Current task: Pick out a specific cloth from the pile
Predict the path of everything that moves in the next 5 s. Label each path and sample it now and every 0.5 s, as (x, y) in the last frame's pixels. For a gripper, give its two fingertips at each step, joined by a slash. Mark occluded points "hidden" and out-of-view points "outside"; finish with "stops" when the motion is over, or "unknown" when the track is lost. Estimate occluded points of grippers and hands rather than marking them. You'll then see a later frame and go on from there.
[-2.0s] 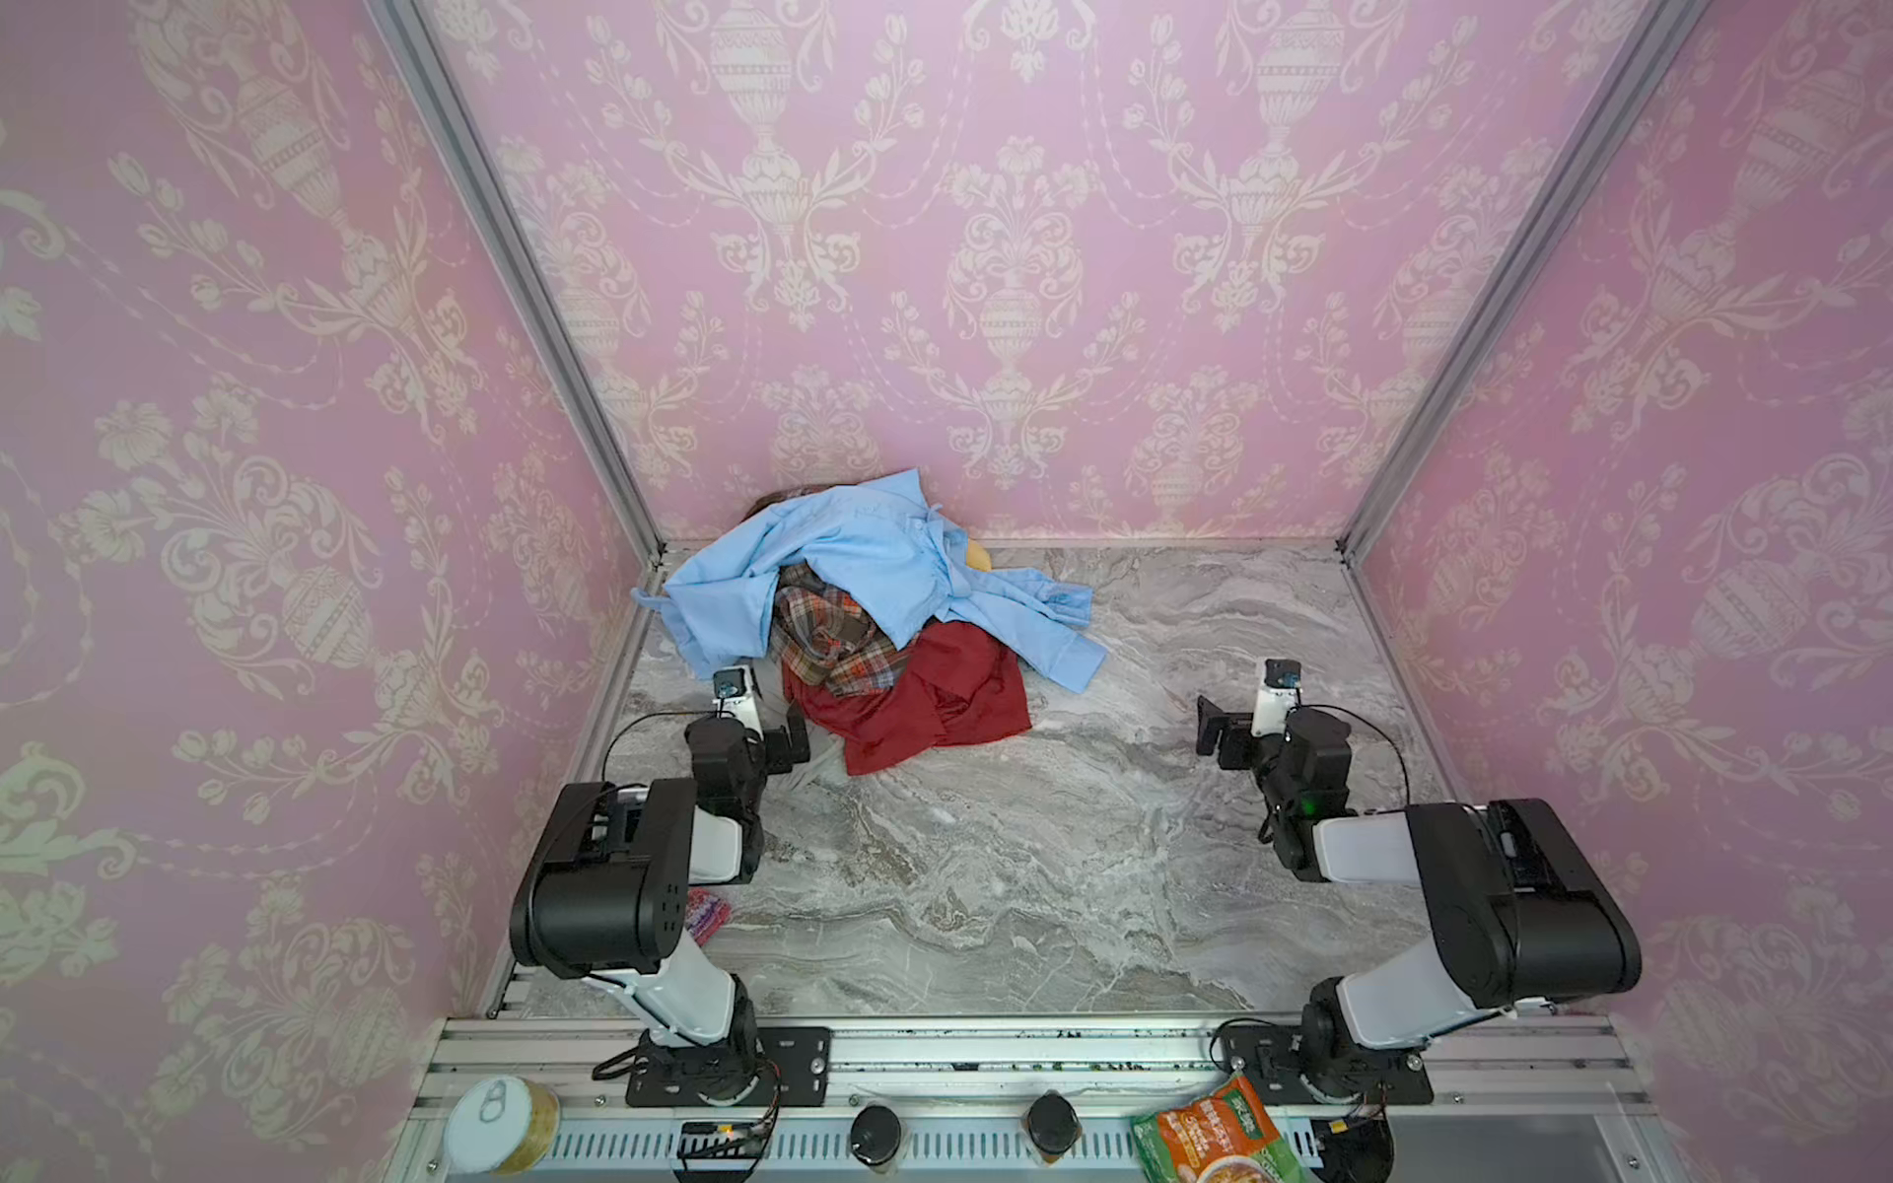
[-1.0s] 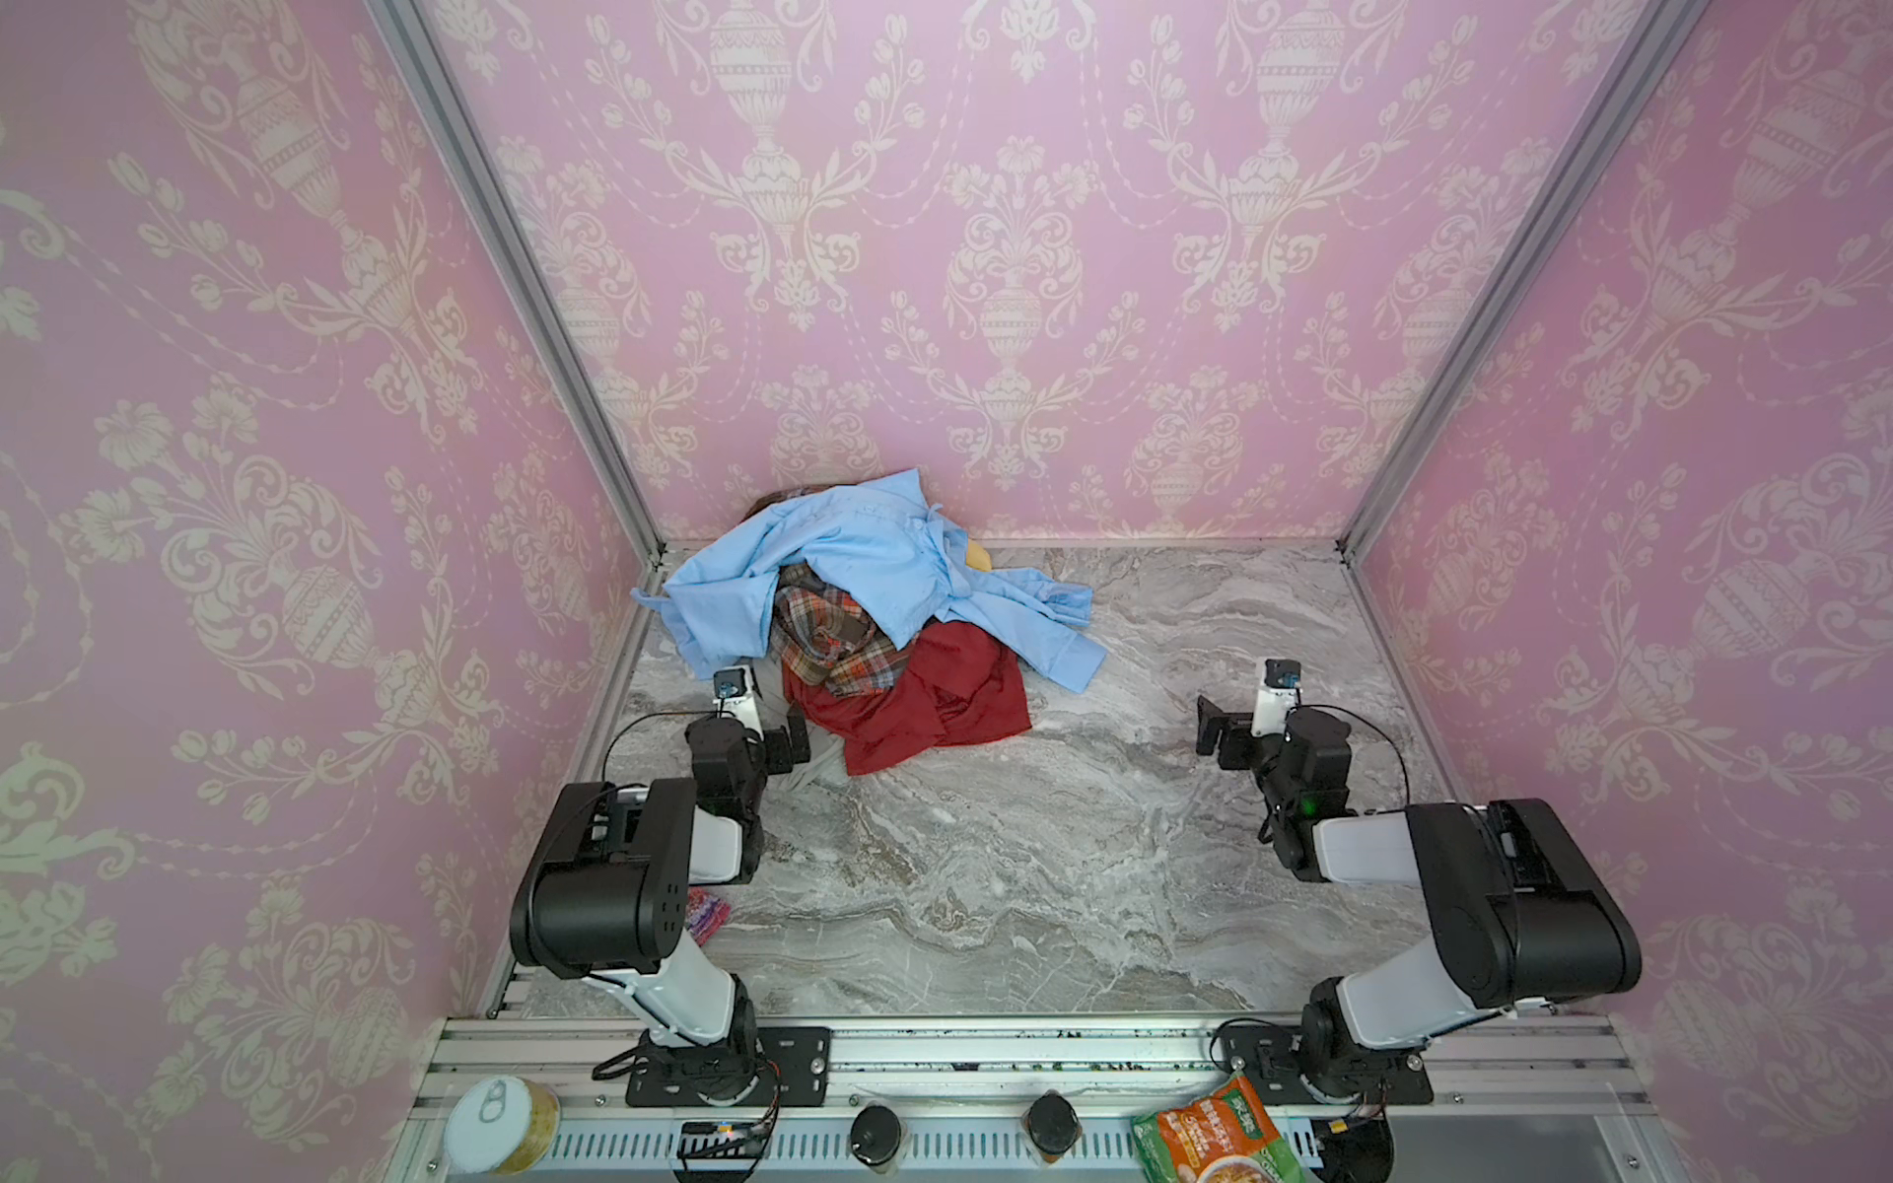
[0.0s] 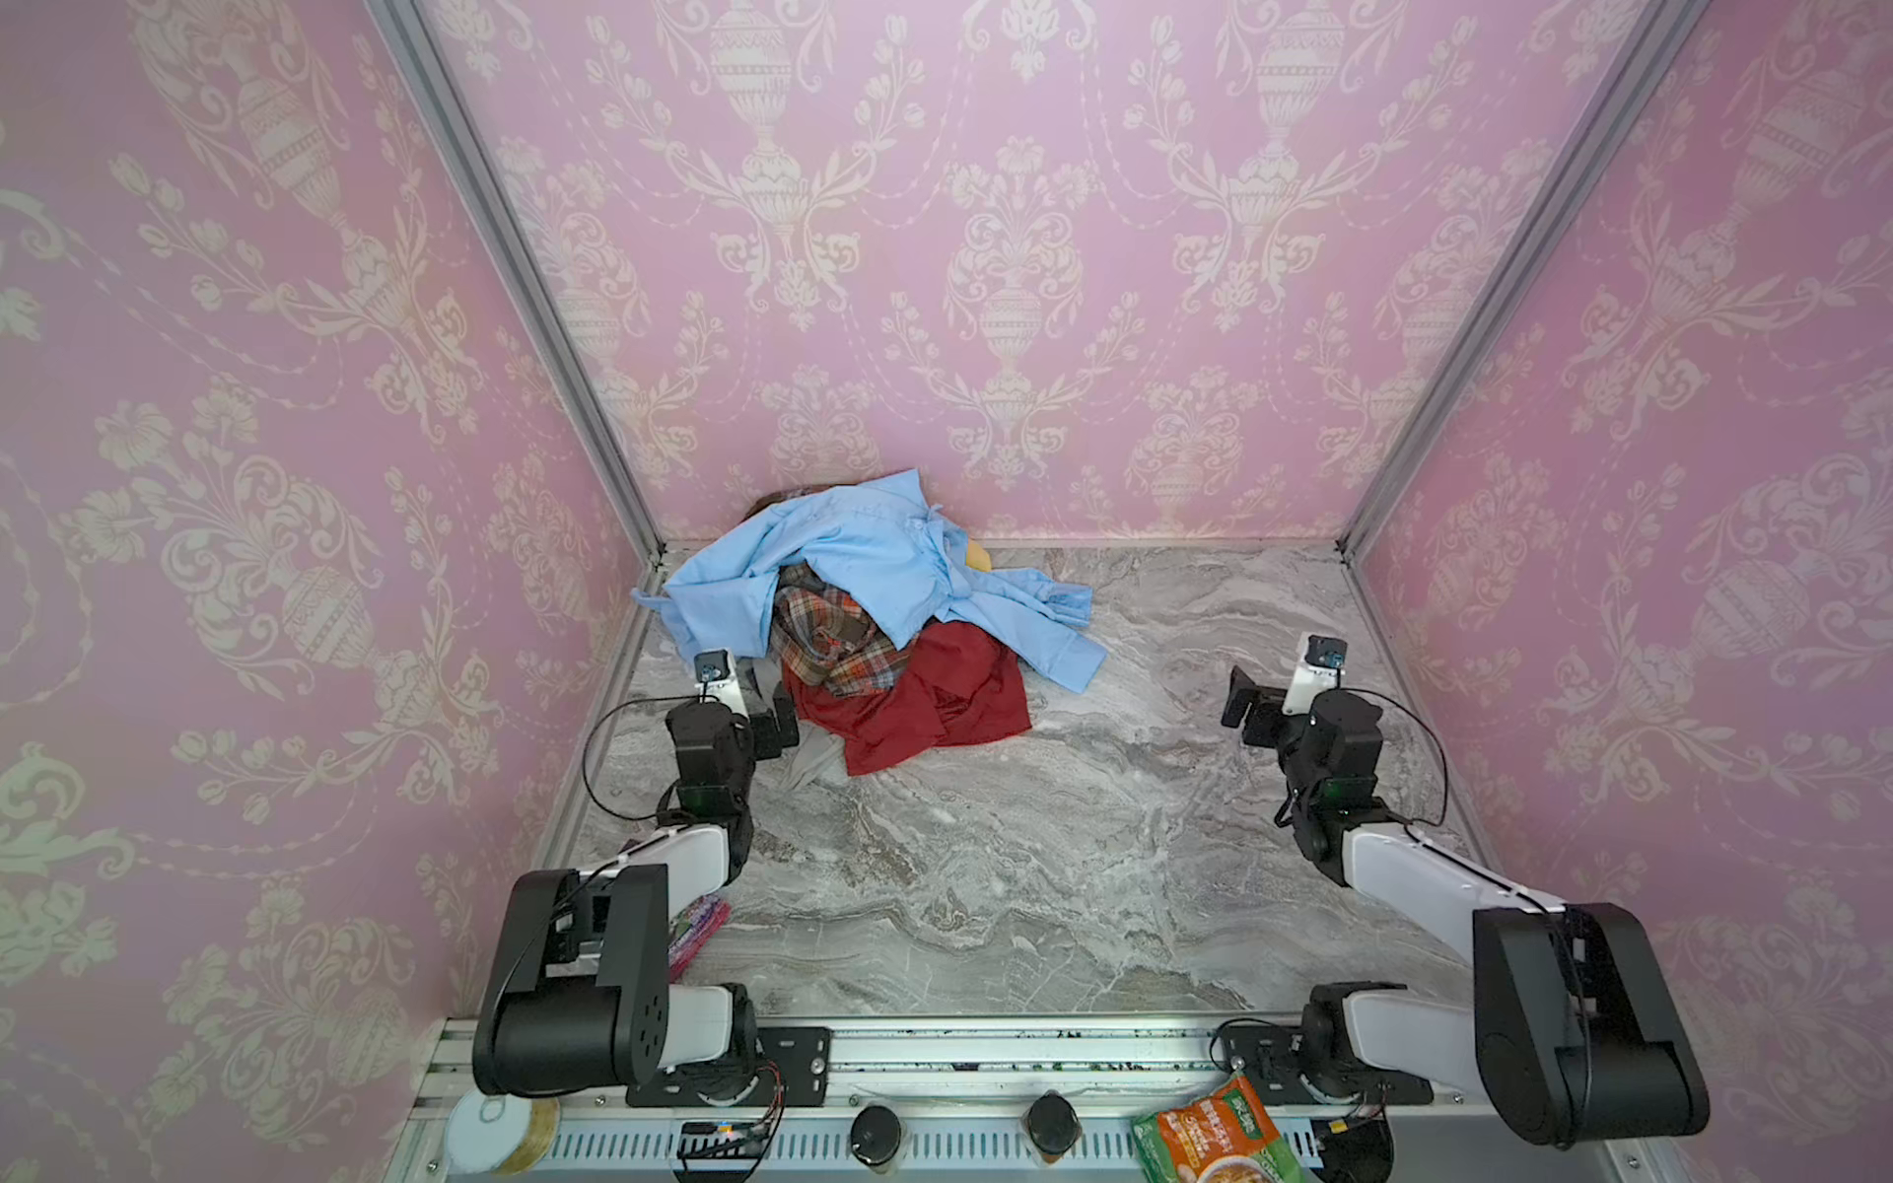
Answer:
red cloth: (923, 695) (923, 695) (923, 695) (923, 695) (923, 695) (923, 695) (923, 695) (923, 695) (920, 690) (904, 673) (902, 648)
left gripper: (716, 683)/(781, 683) (692, 651)/(745, 648) (722, 657)/(766, 671) (757, 704)/(799, 710) (774, 689)/(810, 695) (786, 680)/(818, 686) (796, 680)/(822, 686) (815, 680)/(827, 684) (805, 626)/(814, 629) (801, 539)/(810, 542) (852, 471)/(861, 475)
right gripper: (1233, 668)/(1298, 671) (1207, 665)/(1275, 668) (1085, 689)/(1145, 677) (1014, 716)/(1068, 698) (1018, 723)/(1070, 704) (1022, 726)/(1073, 707) (1023, 725)/(1074, 707) (1031, 715)/(1081, 699) (1035, 699)/(1087, 686) (1037, 677)/(1092, 667) (1022, 664)/(1076, 654)

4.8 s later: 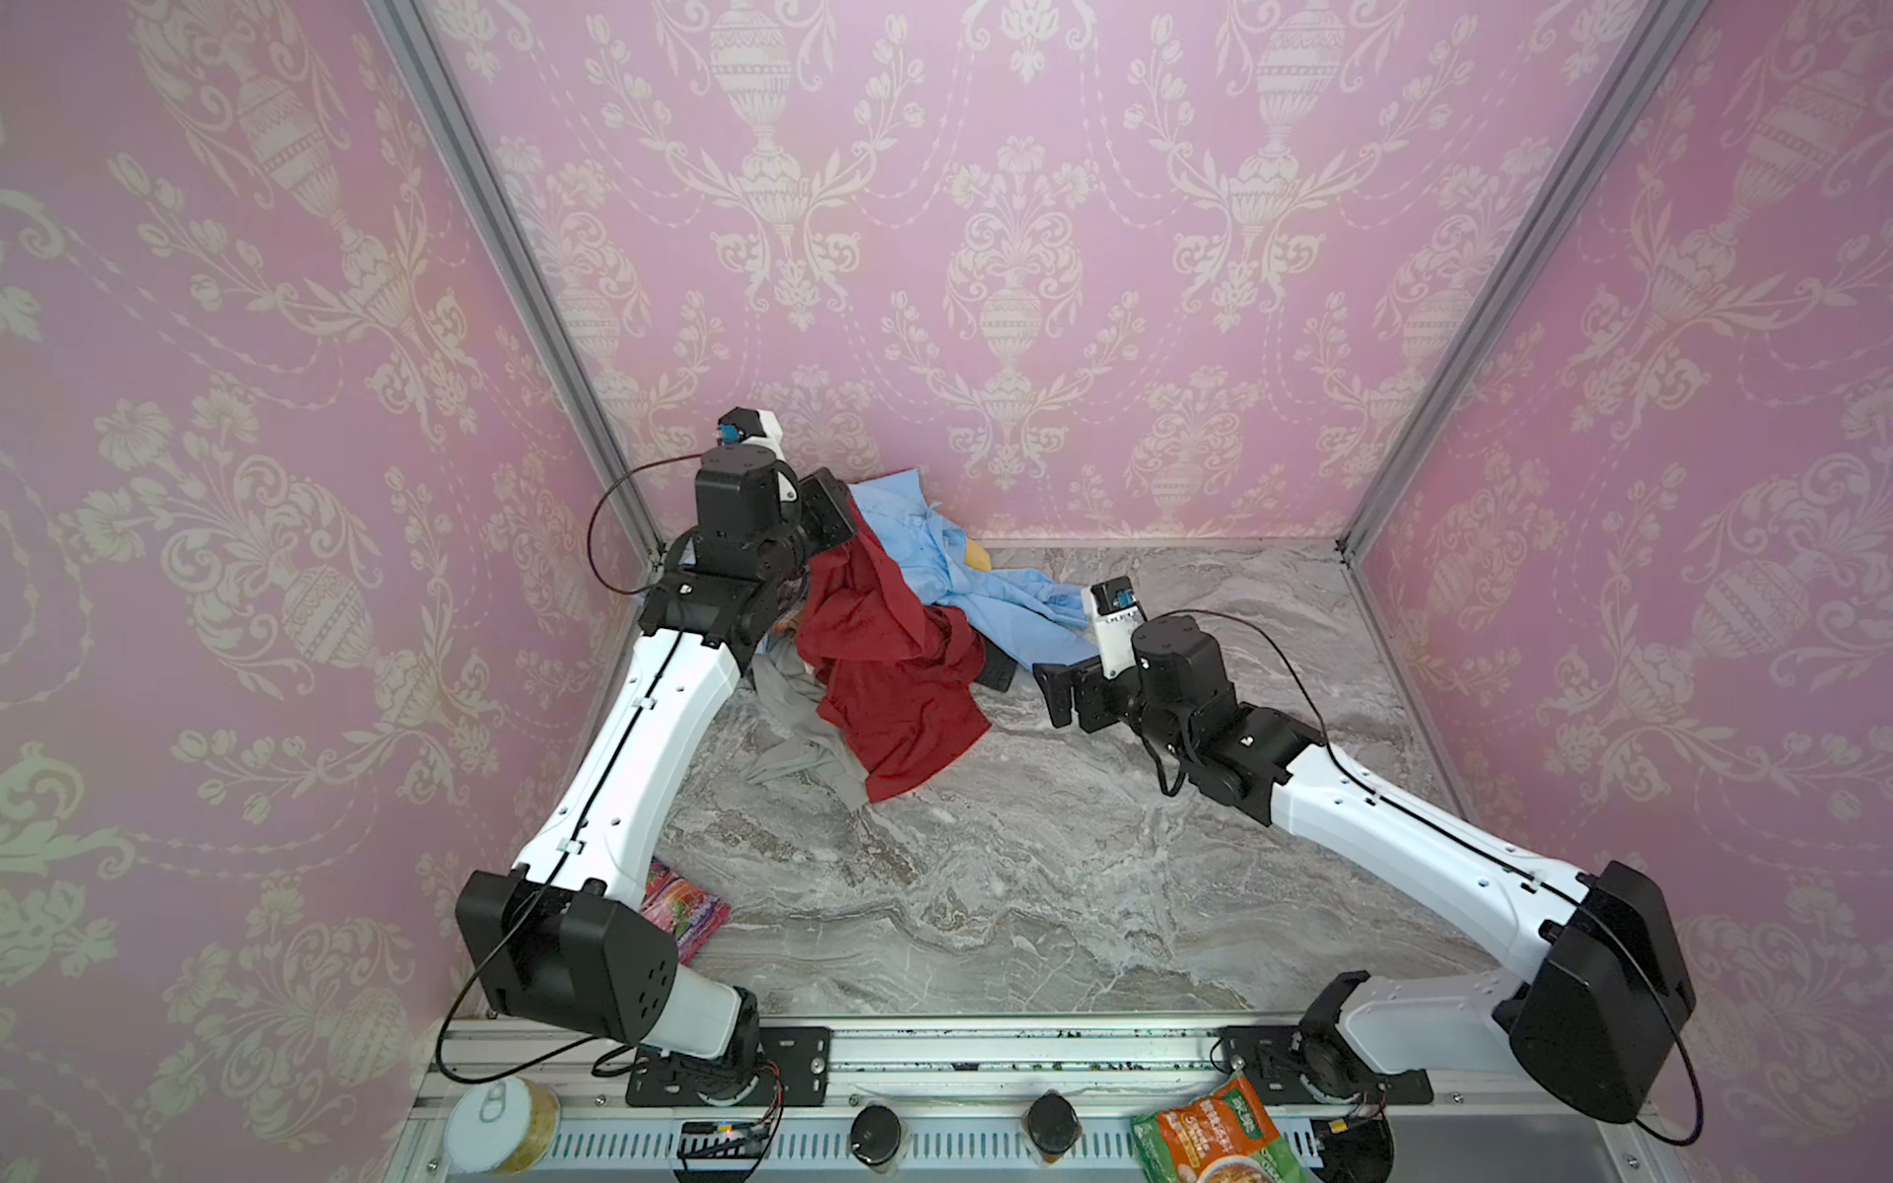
red cloth: (890, 651) (926, 644) (947, 638) (984, 624) (1068, 586) (1211, 586) (1309, 619) (1315, 642) (1306, 727) (1299, 785) (1317, 791)
left gripper: (813, 473)/(822, 476) (929, 467)/(938, 472) (1009, 484)/(1018, 490) (946, 512)/(959, 520) (923, 552)/(952, 564) (983, 612)/(1018, 631) (1002, 638)/(1035, 659) stops
right gripper: (1032, 665)/(1088, 657) (1001, 661)/(1051, 650) (975, 628)/(1005, 620) (1020, 581)/(1035, 575) (1106, 526)/(1118, 520) (1237, 510)/(1249, 504) (1344, 518)/(1356, 512) (1343, 538)/(1355, 532) (1314, 650)/(1324, 651) (1288, 732)/(1299, 738) (1299, 748)/(1313, 756)

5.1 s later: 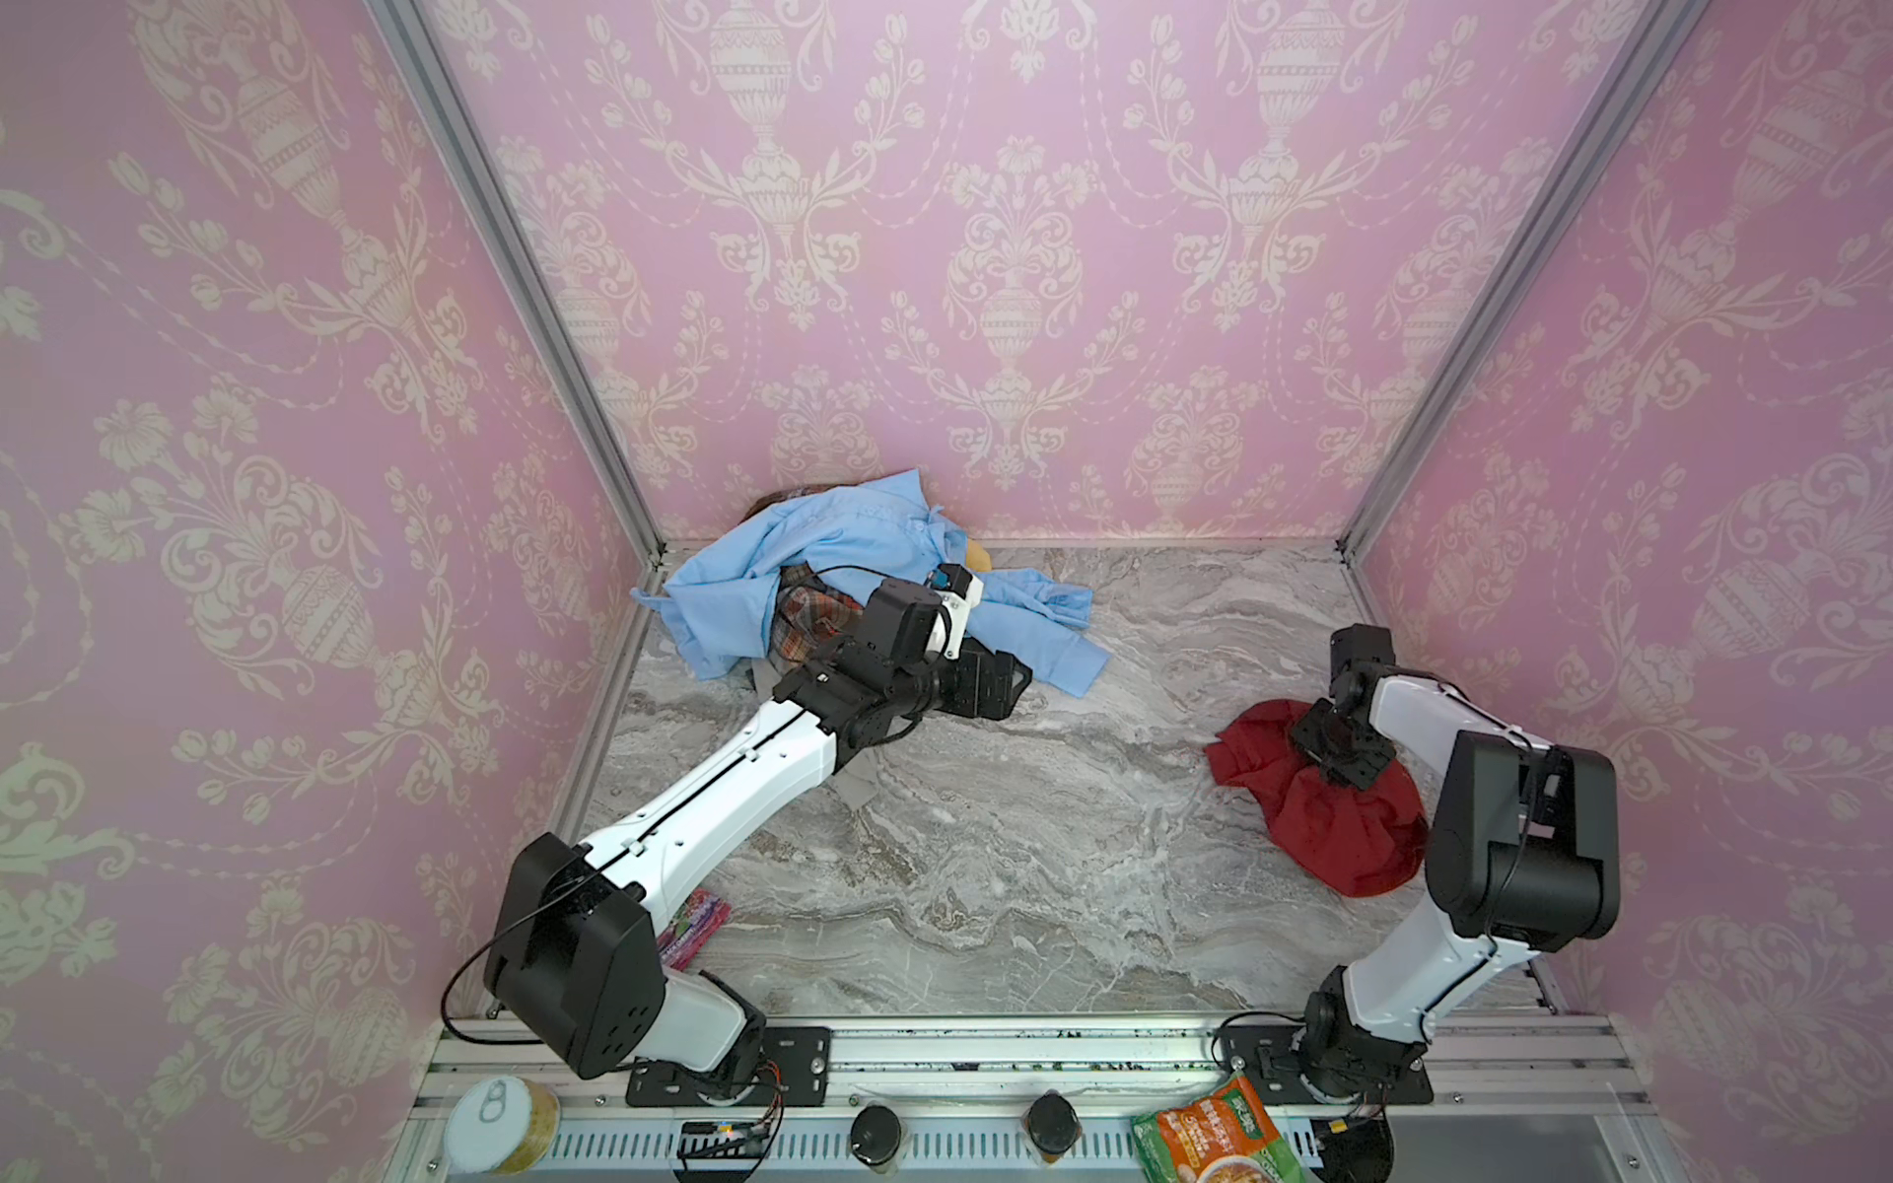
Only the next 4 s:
left gripper: (1003, 648)/(1035, 671) (997, 648)/(1029, 668) (979, 645)/(1017, 671) (867, 624)/(912, 632) (783, 670)/(841, 671) (753, 702)/(815, 702) (736, 702)/(798, 702) stops
right gripper: (1310, 751)/(1325, 760) (1334, 739)/(1367, 772) (1340, 686)/(1381, 648) (1300, 660)/(1358, 659) (1261, 693)/(1323, 697) (1241, 707)/(1303, 710) (1224, 709)/(1288, 710) (1212, 705)/(1277, 705) (1207, 698)/(1272, 698)

